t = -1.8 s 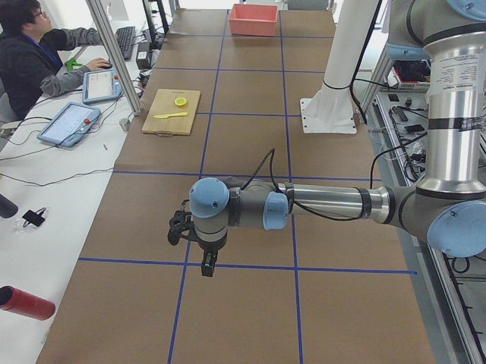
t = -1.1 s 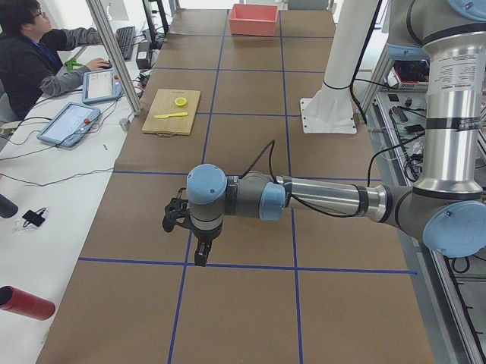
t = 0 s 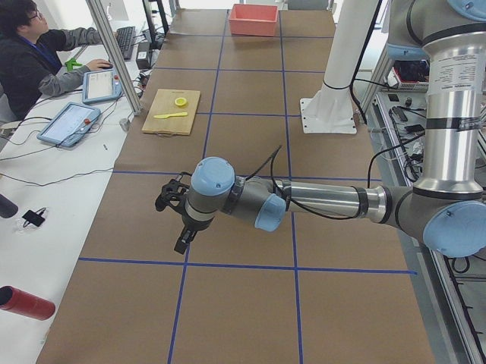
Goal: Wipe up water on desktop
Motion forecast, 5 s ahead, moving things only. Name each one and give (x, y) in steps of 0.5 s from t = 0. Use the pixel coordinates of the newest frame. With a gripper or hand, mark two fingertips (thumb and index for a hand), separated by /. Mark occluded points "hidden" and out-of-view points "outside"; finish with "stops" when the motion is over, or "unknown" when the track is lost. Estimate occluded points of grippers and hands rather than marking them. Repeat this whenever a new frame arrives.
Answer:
dark grey cloth: hidden (231, 194) (231, 194) (231, 194) (231, 194) (231, 194) (230, 194) (230, 194) (227, 189) (217, 166) (201, 128)
reacher tool with green handle: (85, 47) (85, 47) (86, 45) (88, 42) (63, 36) (28, 29) (21, 33) (13, 36) (7, 37) stops
human hand (person's right) on the left: (102, 62)/(112, 64) (102, 63)/(112, 65) (93, 59)/(102, 62) (83, 54)/(91, 59) (60, 54)/(68, 59) (34, 56)/(42, 60) (24, 61)/(32, 65) (15, 67)/(22, 71) (5, 71)/(10, 75) (1, 73)/(3, 77) outside
human hand (person's left) on the right: (117, 42)/(122, 42) (113, 34)/(118, 32) (105, 34)/(110, 31) (96, 34)/(101, 32) (66, 23)/(69, 19) (28, 8)/(30, 2) (21, 15)/(20, 10) (13, 23)/(10, 17) (7, 27)/(3, 22) stops
robot's left gripper: (182, 248)/(197, 223) (182, 230)/(196, 205) (201, 213)/(211, 189) (216, 199)/(224, 178) (223, 194)/(229, 181) (226, 193)/(230, 183) (228, 191)/(232, 183) (230, 187)/(230, 186) (229, 182)/(229, 182) (213, 151)/(213, 151) (199, 115)/(198, 115)
robot's right gripper: outside (233, 2)/outside (230, 12)/(230, 5) (230, 15)/(231, 8) (230, 15)/(231, 8) (230, 14)/(231, 7) (230, 14)/(231, 7) (230, 15)/(231, 7) (230, 15)/(230, 7) (226, 20)/(225, 13) (223, 39)/(217, 32)

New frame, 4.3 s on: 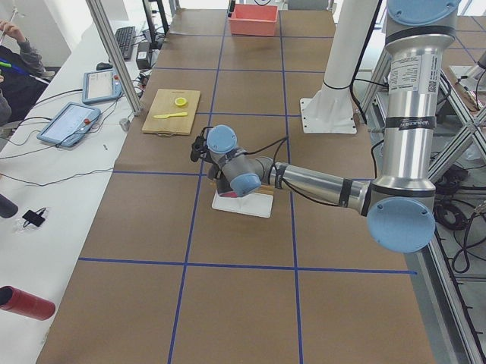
dark grey cloth: (225, 184) (209, 147) (194, 110) (205, 89) (217, 78) (228, 73) (230, 73) (232, 72) (232, 69) (226, 60) (221, 53)
reacher tool with green handle: (5, 36) (4, 37) (4, 37) (6, 35) (8, 35) (9, 34) (11, 36) (14, 38) (17, 39) (24, 38) (26, 37)
human hand (person's right) on the left: (1, 73)/(3, 77) outside outside outside outside outside outside outside (14, 84)/(28, 88) (8, 70)/(18, 75) (5, 64)/(14, 68)
human hand (person's left) on the right: (5, 29)/(1, 24) (7, 30)/(3, 25) (8, 32)/(5, 26) (10, 31)/(6, 25) (12, 30)/(8, 24) (14, 29)/(11, 23) (17, 29)/(14, 22) (21, 29)/(17, 22) (25, 29)/(22, 21) (30, 29)/(30, 22) (32, 28)/(34, 21)
robot's left gripper: (224, 171)/(224, 170) (203, 132)/(203, 131) (198, 102)/(198, 102) (206, 81)/(206, 81) (221, 67)/(220, 67) (234, 64)/(233, 63) (241, 64)/(240, 64) (241, 64)/(241, 64) (240, 77)/(237, 67) (227, 104)/(226, 83) (208, 138)/(213, 117)
robot's right gripper: (229, 16)/(229, 9) (223, 28)/(220, 21) (227, 51)/(219, 44) (239, 73)/(231, 64) (248, 81)/(239, 71) (248, 83)/(241, 76) (246, 82)/(240, 76) (242, 79)/(241, 78) (235, 74)/(235, 73) (222, 60)/(222, 59) (216, 55)/(216, 55)

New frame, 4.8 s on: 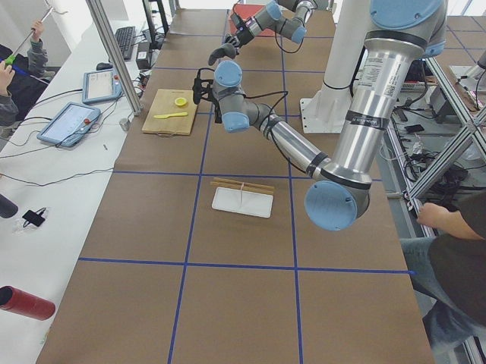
dark grey cloth: (222, 54) (219, 53) (216, 52) (220, 54) (228, 59) (232, 64) (234, 70) (234, 76) (229, 87) (230, 98) (231, 97)
reacher tool with green handle: (28, 37) (23, 36) (19, 35) (18, 35) (22, 35) (23, 35) (23, 35) (23, 36) (21, 35) (24, 34) (26, 33)
human hand (person's right) on the left: (4, 62)/(11, 67) (7, 66)/(17, 69) (10, 71)/(23, 72) (9, 70)/(20, 72) (4, 65)/(9, 68) (2, 62)/(7, 67) (4, 61)/(9, 66) (7, 62)/(14, 67) (21, 73)/(30, 77) (12, 68)/(20, 71) (7, 64)/(14, 68)
human hand (person's left) on the right: (33, 29)/(35, 22) (30, 28)/(32, 20) (27, 26)/(28, 19) (26, 26)/(27, 19) (28, 26)/(29, 19) (28, 27)/(28, 20) (27, 27)/(27, 20) (26, 27)/(25, 20) (24, 27)/(24, 19) (28, 27)/(29, 20) (31, 28)/(33, 21)
robot's left gripper: (216, 121)/(218, 100) (197, 166)/(206, 146) (187, 226)/(201, 204) (211, 275)/(219, 248) (220, 285)/(226, 257) stops
robot's right gripper: (218, 56)/(217, 56) (215, 54)/(214, 53) (216, 52)/(216, 52) (218, 53)/(217, 52) (231, 54)/(231, 53) (243, 54)/(243, 54) (239, 58)/(238, 58) (234, 62)/(233, 62) (231, 75)/(231, 74) (233, 95)/(233, 95) (237, 91)/(237, 91)

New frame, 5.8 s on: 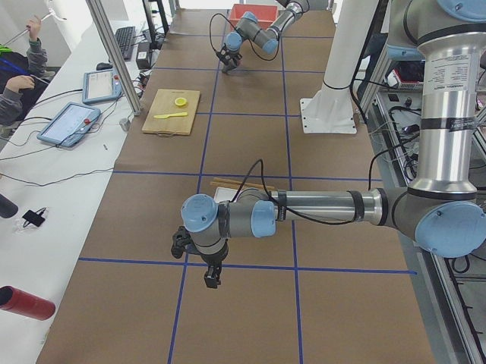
dark grey cloth: (229, 66) (236, 79) (243, 92) (246, 94) (245, 86) (245, 77) (244, 82) (243, 100) (232, 79) (219, 53) (217, 29)
human hand (person's right) on the left: (24, 76)/(34, 79) (18, 71)/(27, 74) (11, 65)/(19, 70) (7, 63)/(15, 67) (6, 63)/(14, 67) (4, 62)/(13, 67) (4, 62)/(12, 67) (5, 63)/(11, 65) stops
robot's left gripper: (218, 282)/(224, 255) (217, 282)/(224, 255) (217, 283)/(224, 255) (218, 282)/(224, 255) (217, 282)/(224, 255) (217, 282)/(224, 254) (217, 282)/(224, 255) (218, 283)/(224, 255) (219, 282)/(225, 255) (220, 269)/(224, 242) (231, 262)/(231, 235)
robot's right gripper: (233, 53)/(233, 53) (237, 65)/(237, 65) (248, 87)/(248, 87) (253, 89)/(253, 89) (248, 65)/(248, 65) (246, 55)/(246, 55) (248, 69)/(248, 69) (249, 89)/(248, 89) (244, 97)/(244, 97) (221, 60)/(221, 60) (224, 24)/(224, 24)

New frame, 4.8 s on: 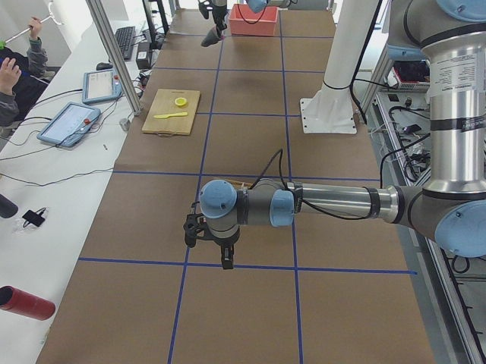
dark grey cloth: (212, 37) (224, 17) (241, 8) (259, 1) (262, 5) (266, 9) (265, 13) (265, 17) stops
human hand (person's right) on the left: (6, 59)/(14, 60) (2, 62)/(7, 65) (2, 61)/(10, 65) (2, 61)/(14, 63) (17, 74)/(29, 77) (31, 86)/(43, 90) (22, 81)/(36, 83) (12, 76)/(30, 77) (5, 71)/(23, 71) (5, 66)/(16, 66) (7, 65)/(14, 65)
robot's right gripper: (219, 36)/(219, 35) (236, 10)/(236, 10) outside outside (269, 3)/(269, 3) (271, 4)/(270, 3) (265, 6)/outside (246, 3)/outside (240, 3)/outside (245, 5)/outside (252, 8)/(252, 2)

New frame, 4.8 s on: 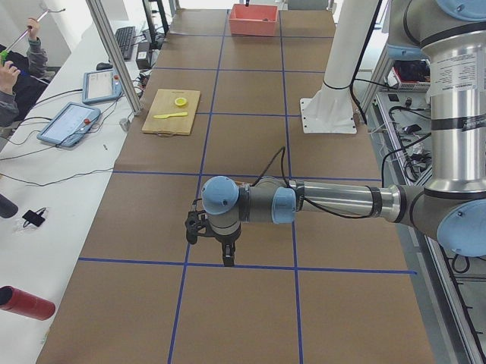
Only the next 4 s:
reacher tool with green handle: (25, 33) (26, 35) (27, 36) (25, 33) (20, 26) (16, 20) (25, 34) (30, 42) (29, 42)
human hand (person's right) on the left: (5, 63)/(12, 63) (9, 67)/(18, 68) (14, 72)/(24, 72) (14, 72)/(23, 75) (10, 69)/(18, 76) (6, 65)/(12, 75) (9, 42)/(16, 50) (9, 29)/(17, 35) (9, 28)/(16, 34)
human hand (person's left) on the right: (29, 27)/(30, 20) (28, 26)/(28, 19) (26, 25)/(26, 18) (21, 22)/(20, 15) (12, 15)/(11, 8) (4, 10)/(3, 3) (15, 23)/(21, 22) (21, 30)/(31, 33) (19, 30)/(30, 32)
robot's right gripper: (251, 7)/(252, 1) (252, 9)/(251, 3) (251, 9)/(249, 3) (248, 2)/outside stops

